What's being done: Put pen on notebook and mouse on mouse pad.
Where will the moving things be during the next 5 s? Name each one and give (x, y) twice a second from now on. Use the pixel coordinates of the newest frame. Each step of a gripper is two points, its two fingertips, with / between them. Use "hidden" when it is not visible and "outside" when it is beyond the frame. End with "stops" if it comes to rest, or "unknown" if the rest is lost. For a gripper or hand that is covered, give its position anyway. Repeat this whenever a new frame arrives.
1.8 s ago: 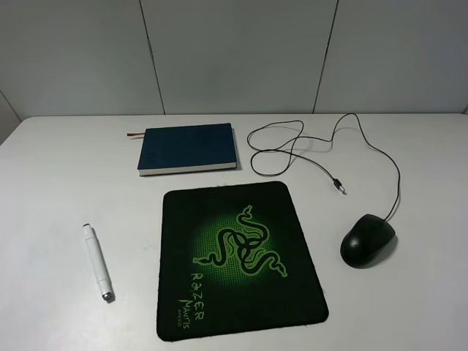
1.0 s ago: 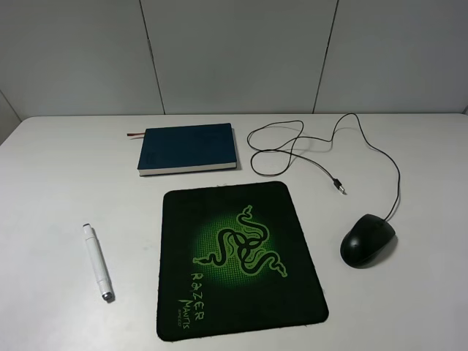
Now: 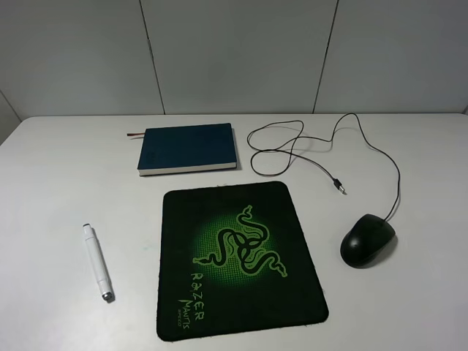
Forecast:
white marker pen: (98, 263) (98, 263) (98, 263) (98, 263) (98, 263) (98, 263) (98, 263) (106, 264) (105, 264) (83, 239) (60, 188)
left gripper: outside outside (9, 237)/(79, 222) (42, 256)/(117, 241) (58, 267)/(127, 252) (68, 271)/(133, 256) (86, 266)/(130, 255) (100, 262)/(116, 257) (100, 262)/(113, 258) (77, 233)/(93, 230) (56, 181)/(74, 180)

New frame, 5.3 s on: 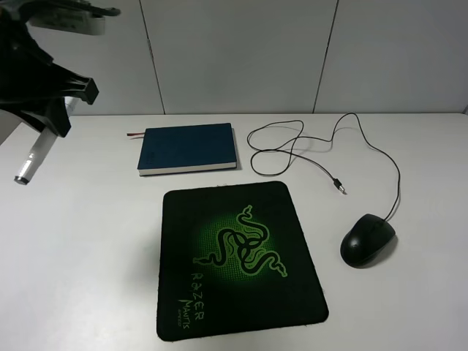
white marker pen: (48, 140) (103, 121) (148, 122) (171, 140) (185, 138) (187, 137) (187, 143) stops
left gripper: (44, 133)/(64, 136) (103, 118)/(116, 121) (149, 119)/(158, 123) (172, 135)/(180, 141) (183, 136)/(191, 142) (183, 133)/(194, 140) (169, 124)/(203, 143) (160, 113)/(198, 135) (142, 78)/(188, 94) (75, 78)/(131, 95) (20, 78)/(83, 95)

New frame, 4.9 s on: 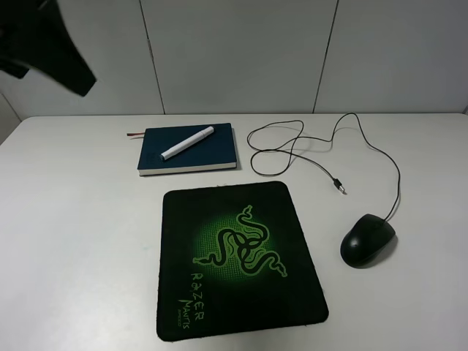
right gripper: outside outside outside outside outside outside outside outside outside (442, 160)/(467, 186) (403, 175)/(455, 200)

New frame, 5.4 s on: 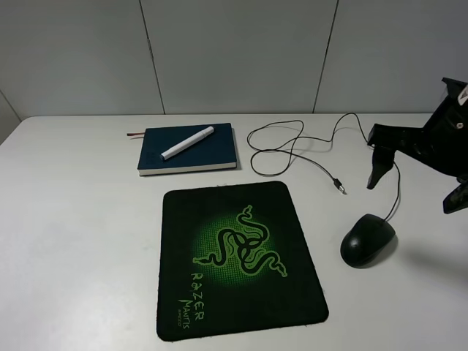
black wired mouse: (368, 241) (368, 241) (368, 241) (368, 241) (367, 240) (364, 239) (343, 237) (312, 236) (281, 234) (263, 236) (254, 241)
right gripper: (369, 188)/(445, 212) (353, 201)/(421, 228) (338, 214)/(398, 242) (333, 223)/(390, 253) (331, 230)/(383, 258) (337, 233)/(377, 255) (319, 233)/(357, 252) (288, 232)/(328, 250) (257, 230)/(300, 247) (239, 233)/(283, 249) (229, 238)/(273, 254)

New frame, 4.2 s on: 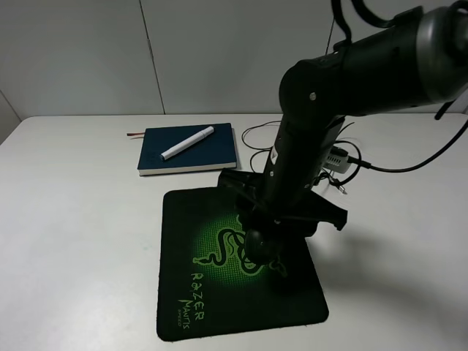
black wired mouse: (268, 233) (259, 238) (250, 243) (245, 249) (246, 254) stops
right gripper: (245, 230)/(288, 246) (235, 235)/(279, 251) (225, 240)/(270, 256) (215, 243)/(268, 259) (213, 239)/(281, 254) (238, 229)/(315, 236) (292, 231)/(372, 215) (371, 251)/(439, 228) outside outside outside

